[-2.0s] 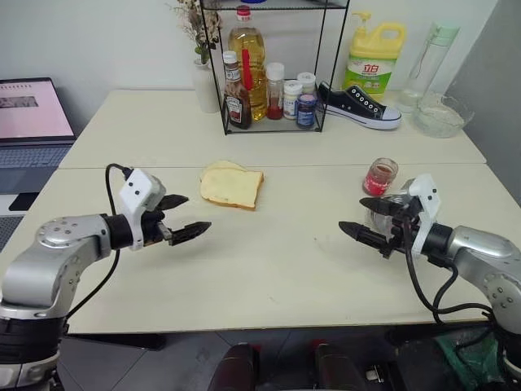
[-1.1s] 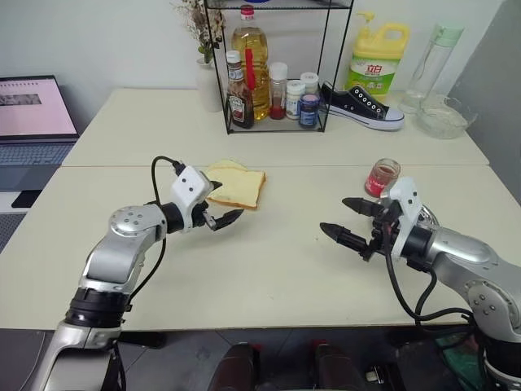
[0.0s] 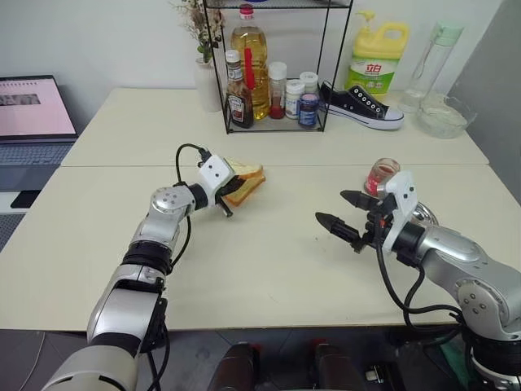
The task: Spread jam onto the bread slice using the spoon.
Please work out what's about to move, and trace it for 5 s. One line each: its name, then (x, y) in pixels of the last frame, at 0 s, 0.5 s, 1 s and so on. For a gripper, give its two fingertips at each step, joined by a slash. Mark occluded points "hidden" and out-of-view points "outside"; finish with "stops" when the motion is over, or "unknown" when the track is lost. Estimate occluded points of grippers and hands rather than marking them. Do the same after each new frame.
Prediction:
white bread slice: (236, 182) (278, 233) (287, 239) (286, 243) (285, 246) stops
left gripper: (246, 179)/(246, 183) (279, 244)/(282, 248) (295, 253)/(296, 257) (308, 232)/(314, 247) (326, 207)/(336, 233) (344, 182)/(357, 220) stops
right gripper: (340, 193)/(315, 214) (374, 197)/(348, 218) (368, 224)/(347, 247) (390, 226)/(373, 243) (417, 230)/(407, 241) (444, 235)/(440, 239) (447, 227)/(444, 233) (443, 215)/(441, 225) (437, 214)/(435, 223) stops

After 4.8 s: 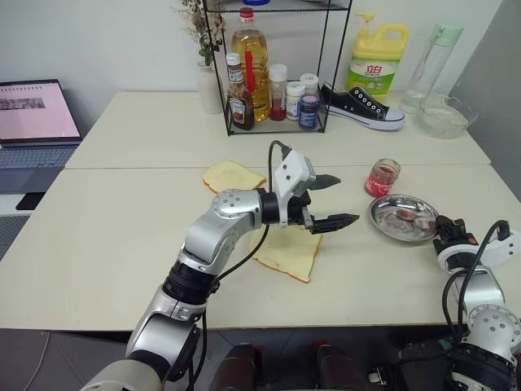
metal spoon: (426, 219) (425, 221) (423, 222) (425, 215) (431, 172) (415, 154) (401, 154) (390, 162) (388, 161) (394, 155) (402, 150)
left gripper: (341, 180)/(360, 217) (340, 181)/(358, 217) (339, 181)/(357, 218) (336, 181)/(352, 218) (321, 166)/(337, 202) (322, 150)/(338, 186) (321, 146)/(338, 182) (318, 148)/(336, 184) (317, 147)/(335, 183) (318, 146)/(337, 182) (320, 145)/(338, 181)
right gripper: (439, 216)/(437, 222) (440, 217)/(438, 222) (442, 218)/(439, 223) (445, 209)/(443, 215) (453, 155)/(453, 162) (428, 136)/(428, 142) (405, 138)/(407, 142) (387, 148)/(389, 153) (389, 146)/(390, 151) (402, 137)/(404, 143) (416, 131)/(417, 137)

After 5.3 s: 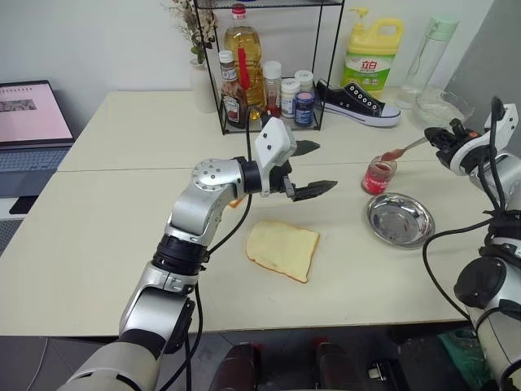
metal spoon: (408, 147) (415, 126) (366, 148) (314, 184) (285, 224) (284, 230) (292, 228) (294, 214) (293, 234) (314, 241) (291, 225)
left gripper: (320, 146)/(338, 182) (309, 143)/(327, 177) (269, 178)/(287, 211) (234, 217)/(253, 248) (232, 233)/(250, 265) (233, 232)/(252, 263) (233, 229)/(252, 260) (233, 228)/(251, 259) (233, 227)/(251, 259) stops
right gripper: (425, 130)/(426, 136) (442, 111)/(442, 118) (388, 130)/(388, 136) (327, 162)/(328, 168) (288, 202)/(289, 207) (285, 213)/(286, 218) (298, 212)/(298, 217) (302, 196)/(304, 201) (301, 217)/(302, 221) (322, 224)/(324, 228) (300, 209)/(302, 213)

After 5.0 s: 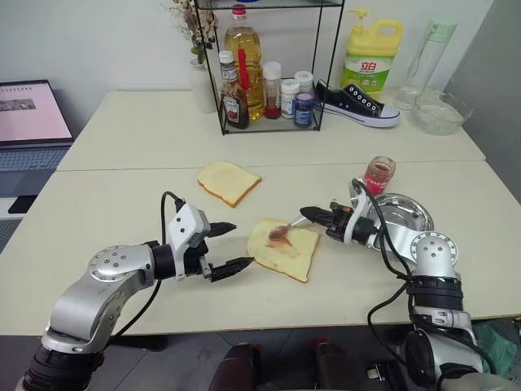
metal spoon: (291, 225) (304, 229) (293, 232) (296, 235) (307, 237) (297, 229) (335, 216) (424, 200) (423, 213) (422, 218) (422, 218)
left gripper: (237, 226)/(255, 258) (237, 225)/(255, 257) (237, 226)/(255, 259) (238, 228)/(255, 260) (240, 228)/(256, 261) (242, 223)/(259, 256) (261, 207)/(277, 240) (330, 190)/(336, 229) (337, 193)/(342, 231) (341, 188)/(348, 226) (308, 181)/(316, 216)
right gripper: (300, 209)/(302, 213) (312, 213)/(314, 217) (301, 214)/(303, 218) (304, 217)/(305, 221) (315, 218)/(317, 222) (306, 212)/(308, 216) (348, 201)/(349, 205) (447, 189)/(448, 195) (440, 199)/(446, 213) (434, 200)/(447, 223) (451, 207)/(450, 217)

